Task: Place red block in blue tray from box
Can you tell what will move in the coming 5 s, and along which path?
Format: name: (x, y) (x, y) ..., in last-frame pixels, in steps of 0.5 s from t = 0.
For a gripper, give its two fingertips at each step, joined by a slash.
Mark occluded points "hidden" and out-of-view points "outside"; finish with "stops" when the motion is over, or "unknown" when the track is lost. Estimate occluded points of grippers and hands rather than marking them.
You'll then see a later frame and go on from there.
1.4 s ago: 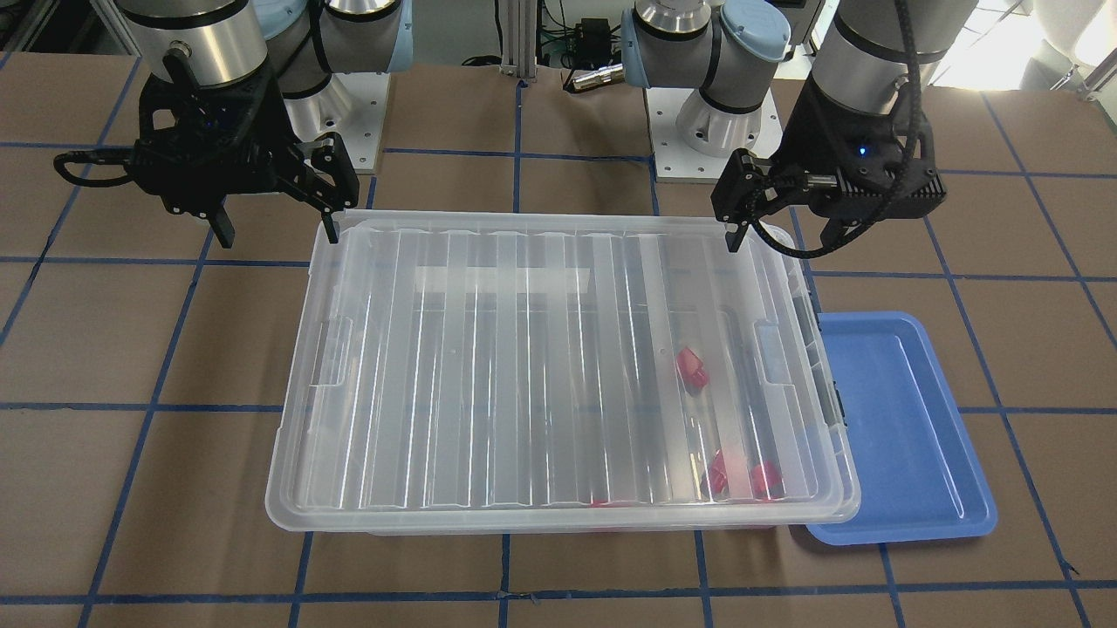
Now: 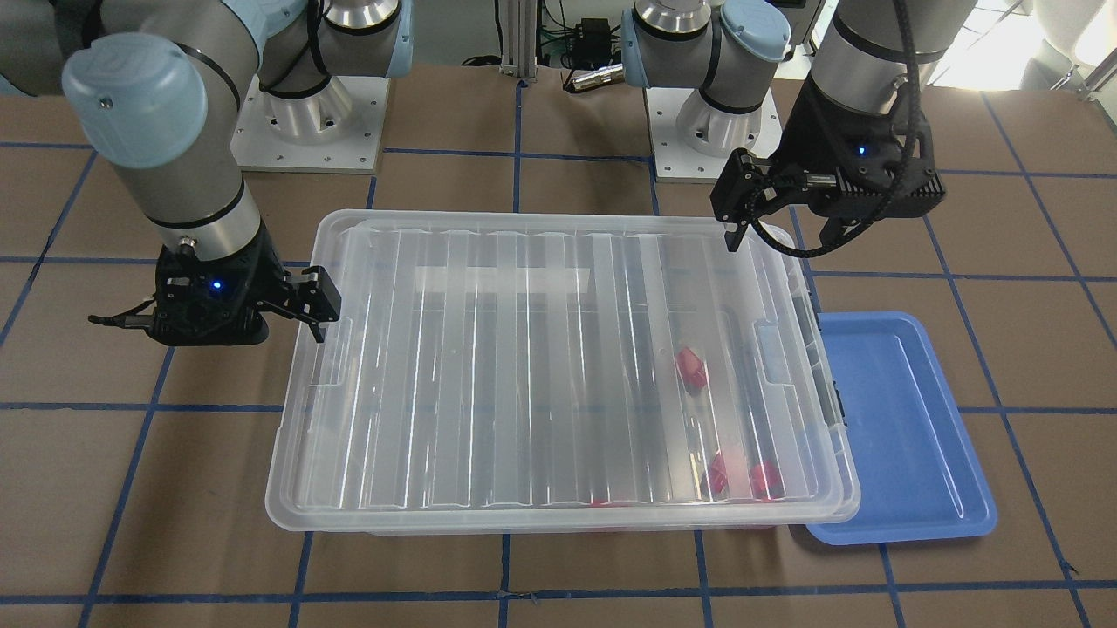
clear plastic box lid: (560, 368) (523, 369) (486, 370) (441, 370) (393, 370) (376, 369) (365, 368) stops
robot's left gripper: (820, 246)/(733, 246) (819, 247)/(733, 247) (819, 247)/(733, 247) (820, 247)/(733, 247) (819, 247)/(732, 247) (819, 247)/(732, 247) (819, 247)/(732, 247) (819, 247)/(732, 247) (799, 269)/(718, 269) (773, 305)/(704, 312) (747, 321)/(689, 341)
robot's right gripper: (318, 333)/(236, 335) (317, 352)/(237, 355) (255, 364)/(169, 364) (195, 365)/(107, 364) (151, 364)/(63, 357) (126, 360)/(38, 352) (126, 351)/(35, 344) (135, 252)/(41, 248) (271, 209)/(180, 204) (306, 227)/(215, 223) (308, 228)/(216, 225)

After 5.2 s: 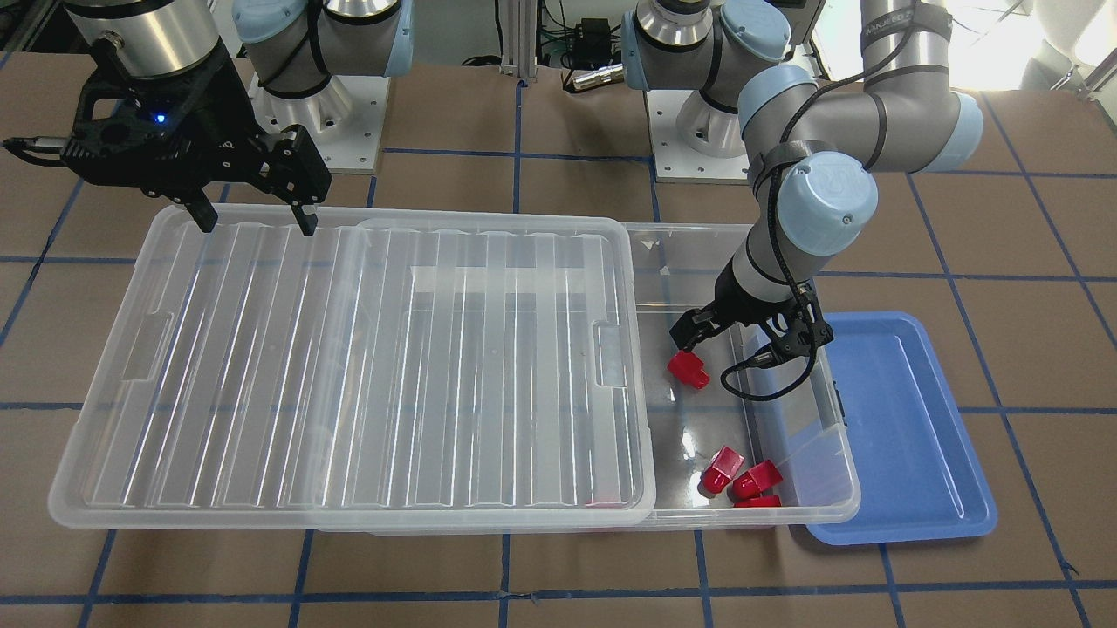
red block: (689, 366) (689, 366) (689, 366) (692, 369) (697, 373) (729, 377) (801, 381) (873, 385) (896, 396) (880, 405) (870, 408)
robot's left gripper: (739, 323)/(685, 346) (722, 334)/(671, 358) (714, 341)/(664, 363) (706, 356)/(664, 374) (698, 369)/(675, 379) (710, 365)/(689, 373) (794, 333)/(769, 339) (916, 358)/(892, 359) (898, 400)/(877, 400) (880, 406)/(858, 405) (940, 387)/(880, 385)
robot's right gripper: (307, 229)/(216, 225) (307, 229)/(216, 226) (308, 230)/(217, 226) (308, 230)/(217, 226) (309, 229)/(218, 226) (308, 229)/(218, 226) (308, 229)/(218, 226) (308, 229)/(218, 226) (300, 233)/(208, 231) (110, 257)/(10, 263) (76, 318)/outside

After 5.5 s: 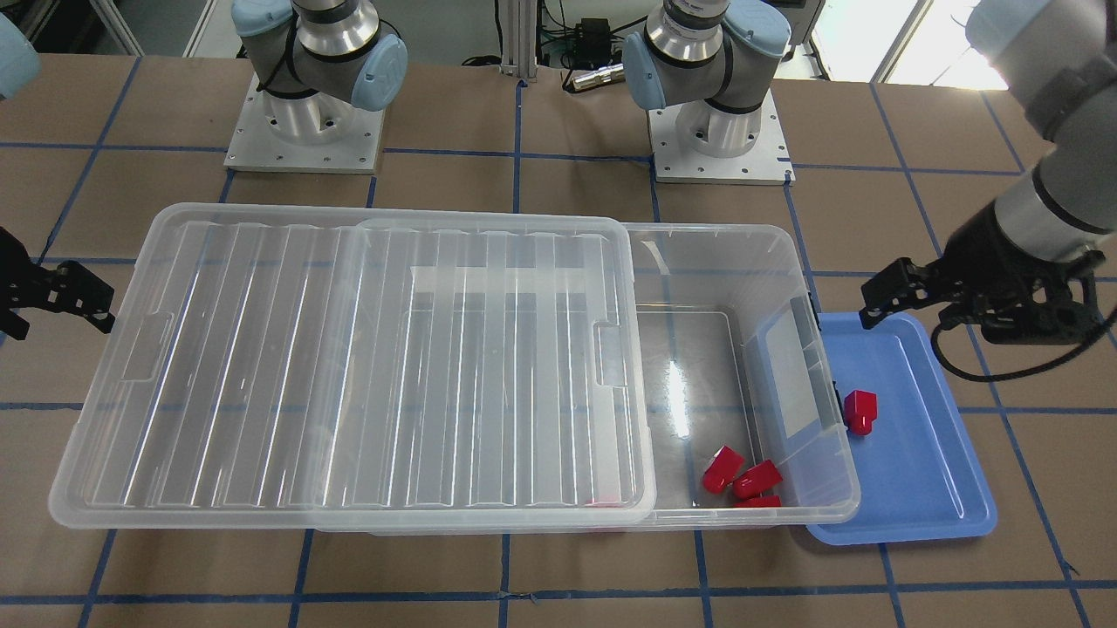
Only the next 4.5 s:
clear plastic box lid: (365, 368) (407, 369) (449, 369) (491, 370) (524, 369) (557, 368) stops
robot's left gripper: (936, 324)/(863, 323) (836, 255)/(755, 254) (813, 228)/(730, 226) (832, 228)/(746, 232) stops
robot's right gripper: (107, 326)/(28, 331) (130, 327)/(54, 332) (177, 330)/(102, 332) (239, 331)/(164, 332) (285, 327)/(211, 329) (301, 326)/(226, 328) (282, 319)/(200, 321) (322, 243)/(230, 245) (338, 222)/(246, 223) (339, 223)/(247, 224)

